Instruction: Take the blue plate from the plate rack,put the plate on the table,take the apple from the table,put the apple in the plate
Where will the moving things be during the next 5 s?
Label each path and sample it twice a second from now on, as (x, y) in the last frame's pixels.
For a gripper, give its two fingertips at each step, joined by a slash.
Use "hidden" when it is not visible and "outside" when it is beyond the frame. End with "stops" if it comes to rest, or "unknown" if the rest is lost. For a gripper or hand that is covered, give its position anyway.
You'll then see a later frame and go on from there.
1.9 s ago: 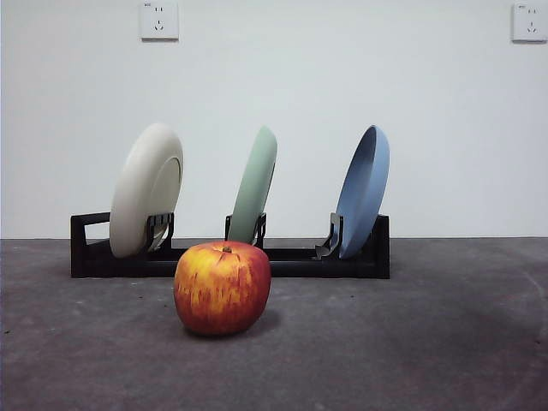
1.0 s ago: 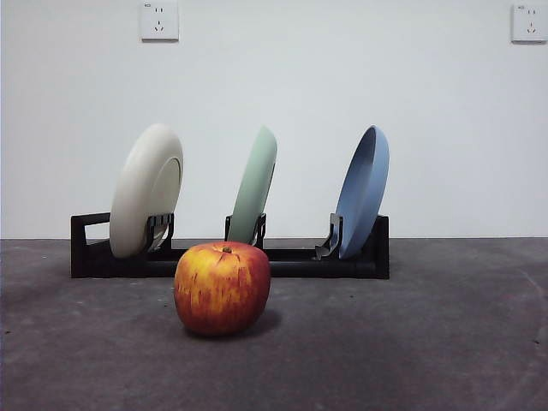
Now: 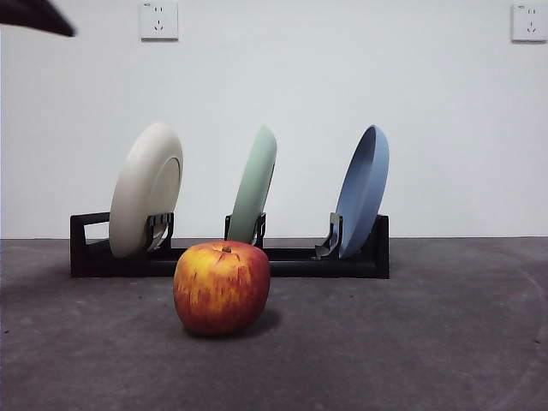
blue plate: (362, 192) (362, 192) (362, 192) (362, 192) (363, 190) (365, 157) (382, 70) (440, 68) (424, 144) (432, 190) (438, 235)
black robot gripper: (73, 35)/(75, 32) (230, 44)/(233, 40) (323, 85)/(343, 69) (351, 137)/(387, 113) (371, 137)/(389, 129) (381, 99)/(390, 100) outside (504, 2)/(513, 6) (496, 112)/(502, 117) (500, 175)/(506, 181) (504, 226)/(510, 232)

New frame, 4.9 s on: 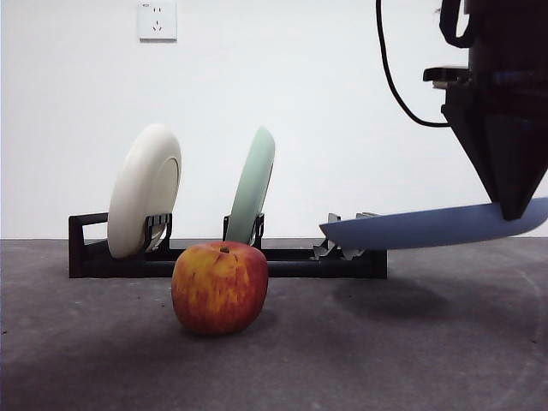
blue plate: (440, 224) (431, 274) (435, 289) (426, 294) (420, 298) (419, 301) (421, 303) stops
black robot gripper: (506, 214)/(512, 220) (496, 273)/(502, 280) (501, 292)/(509, 298) (486, 305)/(495, 313) (466, 311)/(486, 328) (436, 309)/(477, 344) (447, 218)/(510, 224) outside outside outside outside

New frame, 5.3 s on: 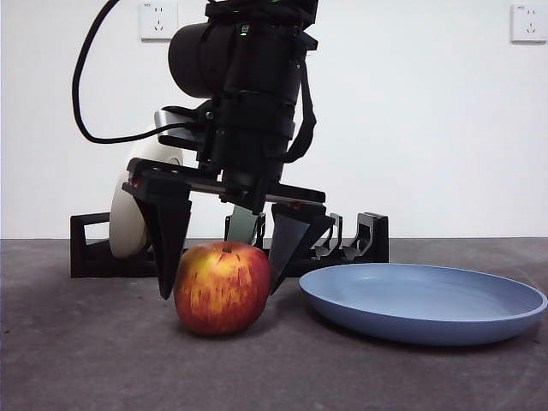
red and yellow apple: (222, 288) (287, 176) (414, 234) (421, 262) (423, 274) stops
black robot gripper: (165, 299)/(271, 294) (245, 186)/(325, 178) (372, 245)/(452, 232) (379, 271)/(459, 262) (372, 275)/(463, 271) (393, 166)/(488, 179) outside outside outside outside outside

